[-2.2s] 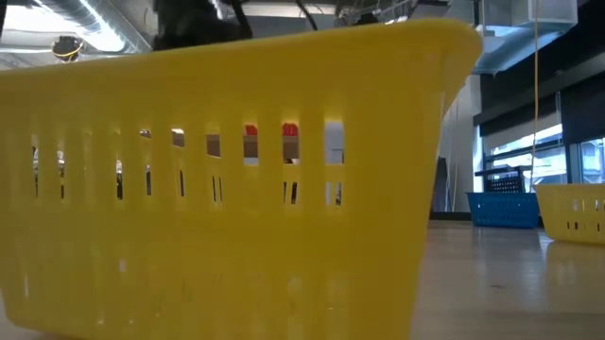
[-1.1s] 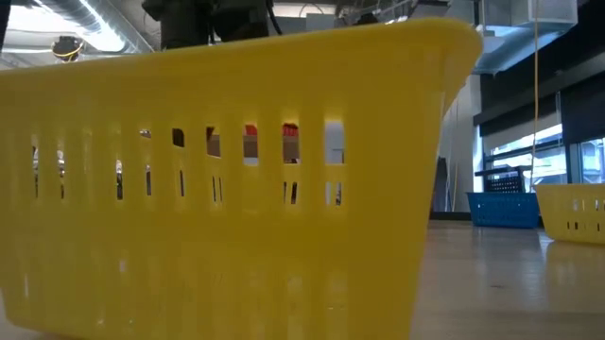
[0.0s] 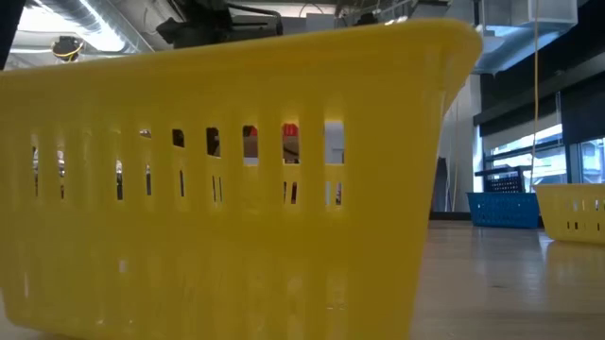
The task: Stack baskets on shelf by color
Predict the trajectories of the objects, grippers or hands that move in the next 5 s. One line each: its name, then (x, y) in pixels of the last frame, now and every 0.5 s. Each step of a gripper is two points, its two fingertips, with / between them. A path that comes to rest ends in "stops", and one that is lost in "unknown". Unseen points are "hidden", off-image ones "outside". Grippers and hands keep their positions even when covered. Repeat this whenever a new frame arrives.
blue plastic basket: hidden hidden (199, 33) (196, 42) (171, 51) (156, 59) hidden hidden (147, 115) stops
left gripper: (216, 179)/(220, 178) (199, 113)/(204, 111) (182, 47)/(187, 45) (180, 35)/(184, 33) (167, 44)/(171, 42) (157, 51)/(161, 49) (152, 82)/(157, 80) (153, 100)/(157, 98) (153, 111)/(160, 109) (149, 99)/(164, 97) (149, 62)/(160, 58)

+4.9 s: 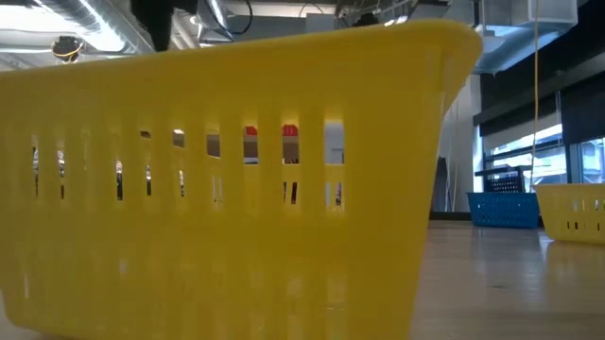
left gripper: (153, 59)/(164, 55) (130, 76)/(144, 73) (121, 107)/(130, 105) (129, 117)/(137, 115) (132, 110)/(141, 109) outside outside outside outside outside outside
right gripper: outside outside outside outside outside outside (425, 85)/(449, 85) (402, 149)/(425, 149) (390, 190)/(412, 190) (392, 205)/(405, 205) (397, 204)/(403, 204)

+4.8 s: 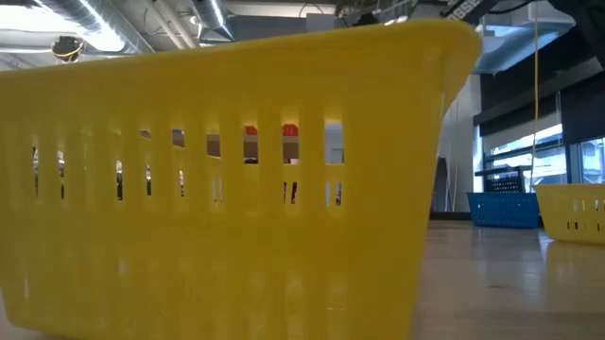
red plastic basket: hidden hidden (402, 191) (383, 137) (359, 69) (333, 35) (306, 25) (288, 37) hidden (276, 111) (276, 112)
right gripper: (395, 208)/(401, 208) (400, 198)/(406, 198) (405, 189)/(410, 189) (396, 135)/(400, 135) (382, 71)/(386, 70) (363, 43)/(368, 42) (342, 40)/(346, 38) (320, 59)/(323, 57) (300, 96)/(303, 94) (297, 108)/(302, 106) (294, 106)/(302, 105)

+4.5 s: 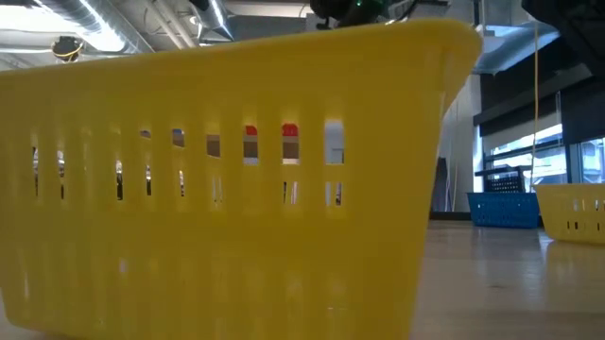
right gripper: (297, 108)/(302, 106) (294, 106)/(302, 105) (291, 105)/(301, 104) (288, 103)/(301, 103) (287, 102)/(298, 102) (286, 101)/(295, 101) (285, 100)/(293, 100) (286, 99)/(294, 99) (287, 97)/(295, 97) (288, 89)/(296, 89) (277, 20)/(283, 20)

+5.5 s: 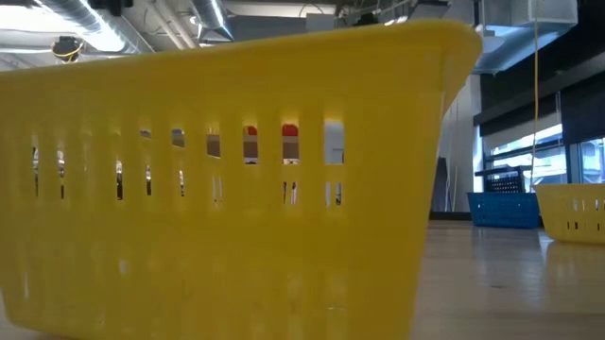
yellow plastic basket: (225, 184) (225, 184) (225, 184) (225, 184) (225, 184) (225, 184) (245, 117) (266, 50) (276, 40) (276, 54) (272, 58)
right gripper: outside outside outside (338, 61)/(367, 61) (284, 132)/(325, 142) (297, 178)/(328, 191) (306, 104)/(326, 111) (316, 30)/(324, 32) (318, 26)/(322, 24) (313, 47)/(317, 43) (306, 53)/(309, 49)

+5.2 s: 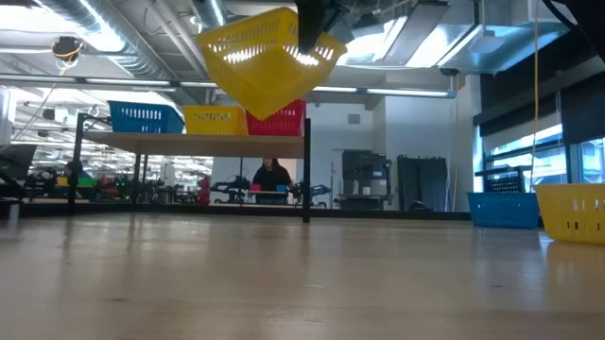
yellow plastic basket: (270, 59) (273, 60) (284, 60) (288, 42) (285, 34) (282, 30) (280, 30) (277, 28) (274, 29) (269, 31) (268, 31)
left gripper: outside outside outside outside outside outside outside (231, 17)/(233, 6) (230, 23)/(231, 13) (229, 32)/(229, 26) (232, 31)/(232, 27)
right gripper: (303, 55)/(306, 51) (305, 53)/(308, 50) (313, 53)/(316, 49) (318, 38)/(321, 34) (316, 32)/(319, 28) (313, 29)/(316, 25) (313, 29)/(315, 25) (311, 26)/(314, 22) (308, 26)/(311, 22) (303, 27)/(307, 24) (298, 25)/(302, 22)

